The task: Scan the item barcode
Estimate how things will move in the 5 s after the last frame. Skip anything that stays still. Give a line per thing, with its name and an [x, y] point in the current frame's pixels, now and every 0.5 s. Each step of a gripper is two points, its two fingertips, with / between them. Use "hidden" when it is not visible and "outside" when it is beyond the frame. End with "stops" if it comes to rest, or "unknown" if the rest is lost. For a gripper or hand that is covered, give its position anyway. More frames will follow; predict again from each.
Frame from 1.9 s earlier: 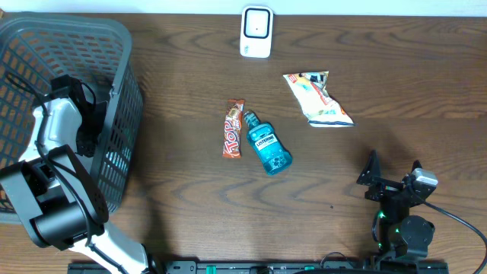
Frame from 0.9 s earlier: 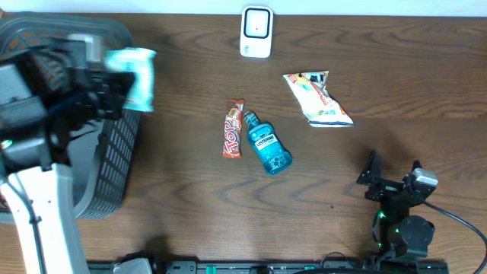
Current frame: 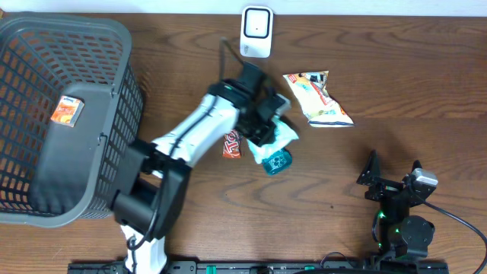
light teal wipes packet: [272, 139] [301, 110] [293, 122] stops
robot's left gripper: [273, 137]/[275, 139] [295, 110]/[297, 112] [288, 108]/[302, 120] [208, 11]/[253, 27] [11, 73]/[43, 34] [4, 124]/[26, 87] [36, 128]/[47, 94] [59, 131]/[69, 99] [62, 130]/[72, 98] [66, 128]/[74, 109] [56, 113]/[65, 96]

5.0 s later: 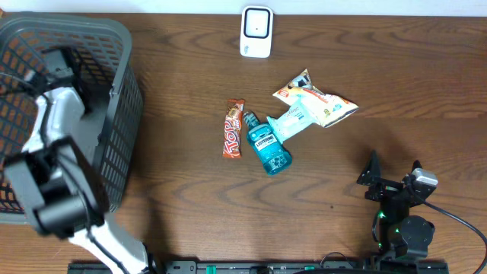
small orange box: hidden [24, 20] [194, 23] [270, 69] hidden hidden [307, 143] stops
robot's left gripper: [56, 113]/[65, 96] [42, 38]/[53, 18] [200, 41]/[219, 36] [265, 74]/[283, 77] [294, 110]/[310, 120] [304, 129]/[320, 143] [294, 121]/[320, 144] [235, 45]/[273, 61] outside outside outside/[68, 11]
robot's right gripper: [375, 151]/[414, 161] [374, 151]/[414, 161] [375, 151]/[414, 161] [374, 151]/[414, 161] [374, 151]/[414, 161] [374, 151]/[414, 161] [375, 151]/[414, 161] [374, 151]/[414, 161] [374, 151]/[414, 161] [376, 150]/[416, 160] [366, 151]/[396, 160]

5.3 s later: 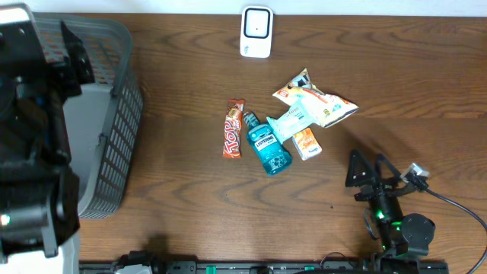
blue mouthwash bottle: [267, 144] [267, 144] [267, 144] [267, 144] [267, 144] [267, 144] [262, 144] [255, 143] [256, 142] [271, 133] [275, 132]
robot's left gripper: outside/[66, 27] outside/[73, 89] outside/[50, 192] outside/[53, 188] outside/[53, 188] outside/[49, 189] outside/[50, 248] outside/[55, 259] outside/[57, 259] outside outside/[98, 268]
robot's right gripper: [353, 150]/[375, 155] [344, 155]/[360, 154] [322, 123]/[348, 126] [250, 126]/[286, 120] [249, 149]/[277, 135] [262, 153]/[277, 143] [269, 142]/[273, 139] [254, 148]/[258, 146] [255, 146]/[259, 145] [273, 134]/[278, 132] [272, 141]/[282, 137]

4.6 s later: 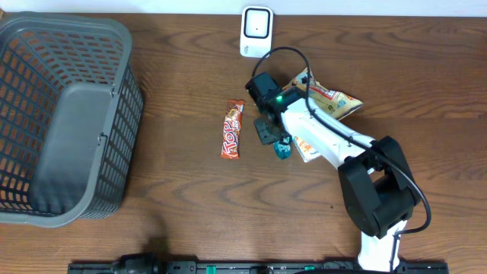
blue mouthwash bottle: [274, 132] [275, 132] [275, 132] [275, 132] [275, 132] [275, 132] [274, 132] [273, 132] [262, 136] [249, 144] [245, 145]
red Top candy bar: [232, 129] [232, 129] [232, 129] [232, 129] [232, 129] [232, 129] [232, 129] [232, 129] [229, 130] [222, 139] [214, 152]
robot's left gripper: outside outside/[98, 268] outside/[98, 268] outside/[98, 268] outside/[98, 268] outside/[99, 265] [7, 260]/[103, 253] [8, 258]/[104, 251] stops
robot's right gripper: [273, 134]/[278, 132] [272, 143]/[283, 138] [260, 137]/[282, 128] [251, 126]/[276, 114] [258, 120]/[277, 111] [251, 129]/[281, 113] [261, 147]/[292, 131] [274, 156]/[286, 152] [271, 155]/[280, 152] [253, 156]/[259, 152] [251, 155]/[256, 149]

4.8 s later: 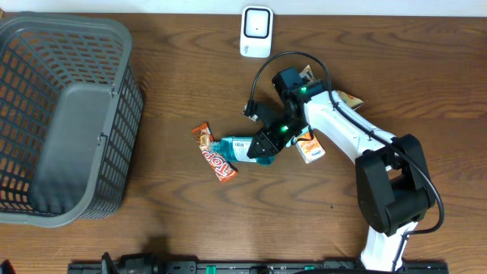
blue mouthwash bottle: [243, 150] [247, 137] [250, 124] [250, 121] [249, 121] [248, 118] [248, 111] [250, 105] [259, 100] [263, 98] [265, 72]
robot's left gripper: [8, 257]/[104, 250] [9, 256]/[104, 250] [10, 256]/[105, 249] [10, 256]/[105, 249] [10, 256]/[105, 249] [10, 256]/[105, 249] [13, 252]/[106, 246] [49, 188]/[121, 183] [75, 164]/[132, 159] [143, 146]/[188, 166] [152, 153]/[192, 171]
robot's right gripper: [250, 155]/[255, 149] [257, 147]/[264, 140] [257, 143]/[269, 135] [257, 146]/[273, 137] [258, 142]/[265, 138] [253, 141]/[258, 138] [249, 140]/[253, 137] [253, 134]/[257, 129] [263, 128]/[269, 123] [267, 126]/[274, 121] [275, 109]/[283, 103]

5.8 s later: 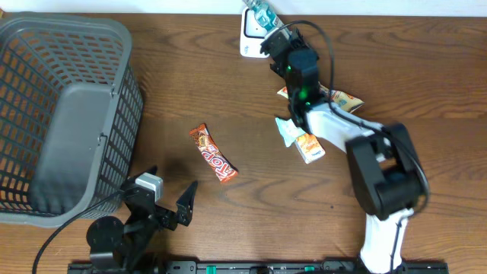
blue mouthwash bottle: [266, 18] [260, 9] [279, 6] hidden hidden hidden hidden [485, 142] stops
robot's left gripper: [158, 167]/[196, 181] [166, 196]/[200, 205] [165, 198]/[199, 207] [165, 198]/[199, 207] [164, 198]/[198, 207] [164, 198]/[198, 207] [164, 198]/[198, 207] [164, 198]/[198, 207] [164, 198]/[198, 206] [164, 198]/[198, 206] [159, 197]/[194, 204]
robot's right gripper: [284, 37]/[292, 31] [277, 10]/[282, 3] [293, 12]/[296, 5] [393, 44]/[399, 36] [459, 113]/[471, 111] [473, 153]/outside [436, 81]/[475, 98] [324, 91]/[362, 96] [285, 124]/[323, 118] [269, 143]/[307, 137] [253, 139]/[291, 133]

